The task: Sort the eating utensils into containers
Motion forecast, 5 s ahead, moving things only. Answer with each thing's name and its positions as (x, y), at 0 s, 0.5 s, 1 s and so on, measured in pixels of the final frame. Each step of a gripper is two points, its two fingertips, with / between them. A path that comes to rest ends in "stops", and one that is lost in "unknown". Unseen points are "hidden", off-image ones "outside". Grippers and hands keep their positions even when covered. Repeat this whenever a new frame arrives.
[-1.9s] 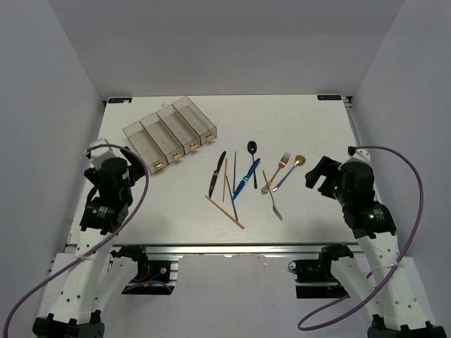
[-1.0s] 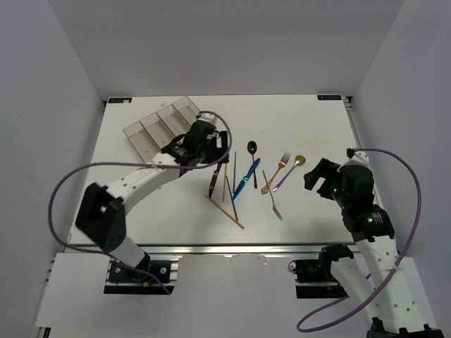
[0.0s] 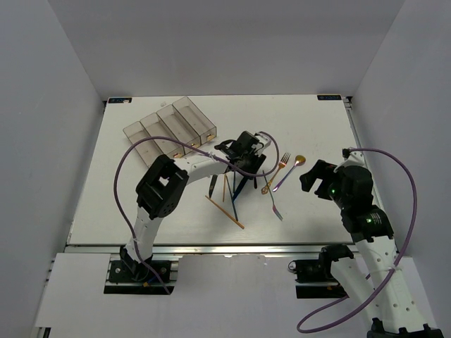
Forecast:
blue knife: (247, 180) (247, 180) (245, 178) (242, 177) (236, 153) (205, 121) (189, 112) (195, 123) stops
dark teal chopstick: (232, 199) (232, 199) (230, 198) (223, 196) stops
orange chopstick: (225, 212) (225, 212) (223, 214) (214, 221) stops
robot's left gripper: (245, 169)/(255, 175) (245, 171)/(252, 176) (250, 172)/(251, 173) (248, 170)/(249, 171) (245, 143)/(246, 143) (189, 98)/(190, 97) (183, 101)/(184, 101) (184, 114)/(193, 106) (164, 67)/(184, 52) (127, 154)/(150, 142) (121, 177)/(146, 167)
robot's right gripper: (301, 176)/(323, 182) (300, 177)/(321, 182) (300, 176)/(321, 182) (300, 176)/(321, 182) (300, 176)/(321, 182) (297, 178)/(318, 183) (293, 179)/(313, 183) (292, 179)/(312, 183) (266, 180)/(285, 181) (221, 193)/(230, 190) (223, 199)/(228, 198)

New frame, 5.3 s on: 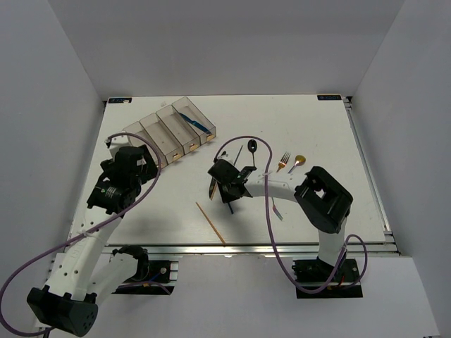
dark teal chopstick: (225, 193) (215, 179) (206, 176) (200, 175) (168, 160) (137, 137) (142, 139) (153, 146) stops
orange chopstick: (211, 223) (211, 223) (211, 223) (211, 223) (211, 223) (211, 223) (211, 223) (211, 223) (211, 223) (212, 223) (212, 198)
robot's left gripper: (126, 176)/(150, 166) (177, 171)/(193, 165) (194, 162)/(204, 159) (202, 160)/(202, 160) (154, 137)/(154, 137) (124, 125)/(124, 125) (125, 134)/(130, 130) (114, 131)/(132, 116) (110, 152)/(131, 138) (118, 167)/(139, 154) (151, 169)/(167, 158)
robot's right gripper: (227, 198)/(227, 198) (218, 185)/(218, 185) (209, 185)/(209, 185) (203, 186)/(204, 185) (216, 175)/(235, 169) (224, 183)/(243, 175) (221, 189)/(240, 181) (208, 208)/(220, 199) (214, 227)/(220, 222) (214, 227)/(215, 226) (212, 218)/(212, 218)

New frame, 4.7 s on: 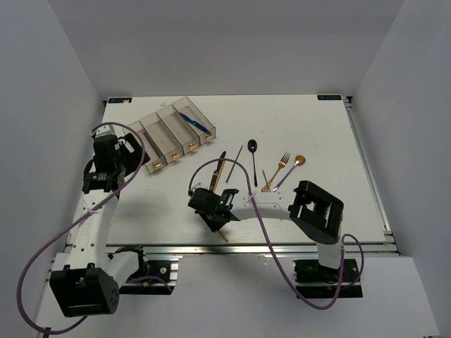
dark teal chopstick: (235, 164) hidden hidden hidden (235, 164) (235, 164) (235, 164) (235, 164) (234, 164) (240, 165) (215, 161)
orange chopstick: (212, 223) (212, 180) (195, 176) (186, 168) (156, 144) (144, 150) (144, 151) (144, 151) (144, 151) (144, 151) hidden
robot's left gripper: (126, 166)/(146, 154) (165, 165)/(177, 157) (186, 163)/(194, 160) (186, 150)/(186, 150) (133, 124)/(133, 124) (124, 136)/(135, 128) (108, 131)/(128, 116) (119, 171)/(139, 158) (120, 169)/(141, 157) (143, 164)/(161, 154) (191, 152)/(204, 145)
robot's right gripper: (214, 226)/(214, 226) (213, 186)/(213, 186) (196, 180)/(196, 180) (192, 181)/(206, 174) (220, 171)/(237, 166) (221, 175)/(238, 170) (218, 163)/(236, 162) (228, 165)/(238, 165) (233, 170)/(234, 170) (242, 174)/(242, 174) (218, 169)/(218, 169)

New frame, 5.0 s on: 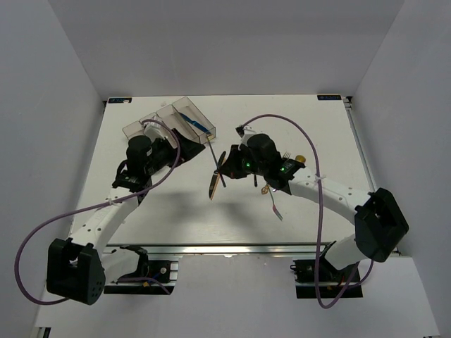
dark teal chopstick: (216, 161) (201, 165) (162, 143) (144, 142) (144, 150) stops
orange chopstick: (218, 179) (218, 179) (218, 179) (218, 179) (218, 179) (218, 179) (219, 179) (223, 180) (237, 187) (226, 185) (217, 181)
robot's left gripper: (190, 153)/(203, 146) (203, 148)/(203, 148) (157, 130)/(157, 130) (131, 132)/(134, 130) (116, 131)/(135, 117) (113, 167)/(134, 154) (116, 167)/(137, 154) (117, 167)/(138, 154) (136, 164)/(155, 152) (195, 161)/(208, 153) (209, 158)/(215, 154)
robot's right gripper: (219, 169)/(219, 169) (205, 172)/(205, 172) (213, 167)/(230, 165) (217, 169)/(236, 166) (216, 160)/(237, 160) (220, 164)/(228, 164) (220, 168)/(227, 168) (225, 170)/(228, 170) (240, 178)/(240, 178) (221, 170)/(221, 170) (211, 168)/(211, 168)

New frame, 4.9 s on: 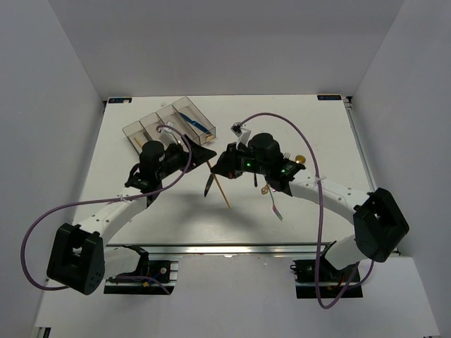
orange chopstick: (218, 182) (209, 173) (145, 139) (145, 149) stops
robot's left gripper: (207, 158)/(216, 153) (207, 150)/(207, 150) (130, 120)/(130, 120) (121, 136)/(135, 126) (117, 115)/(138, 102) (194, 131)/(216, 132) (211, 154)/(228, 158) (212, 161)/(225, 165) (219, 164)/(221, 165) (218, 163)/(221, 164) (219, 159)/(222, 159)
robot's right gripper: (211, 169)/(211, 169) (204, 165)/(219, 161) (226, 162)/(243, 159) (232, 163)/(251, 161) (240, 157)/(260, 160) (263, 159)/(283, 163) (276, 168)/(298, 169) stops

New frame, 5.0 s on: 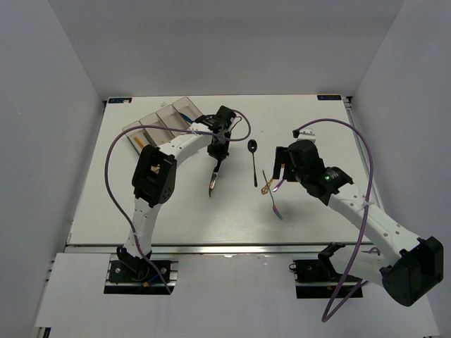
black knife: (216, 171) (218, 164) (206, 128) (189, 104) (192, 110) (192, 123) stops
black spoon: (254, 162) (254, 162) (254, 162) (254, 162) (254, 162) (254, 162) (254, 162) (254, 162) (254, 162) (250, 161) (217, 135)
robot's left gripper: (219, 158)/(222, 159) (220, 151)/(223, 151) (206, 113)/(210, 112) (172, 86)/(174, 84) (182, 96)/(184, 94) (180, 102)/(192, 91) (157, 102)/(177, 89) (133, 172)/(157, 163) (130, 175)/(153, 166) (130, 174)/(153, 165) (122, 171)/(146, 161)
robot's right gripper: (275, 168)/(297, 169) (275, 168)/(297, 169) (276, 168)/(297, 168) (275, 168)/(297, 168) (274, 170)/(296, 170) (273, 169)/(294, 168) (263, 167)/(283, 166) (251, 159)/(263, 159) (254, 160)/(256, 159) (253, 162)/(253, 162) (216, 133)/(216, 133)

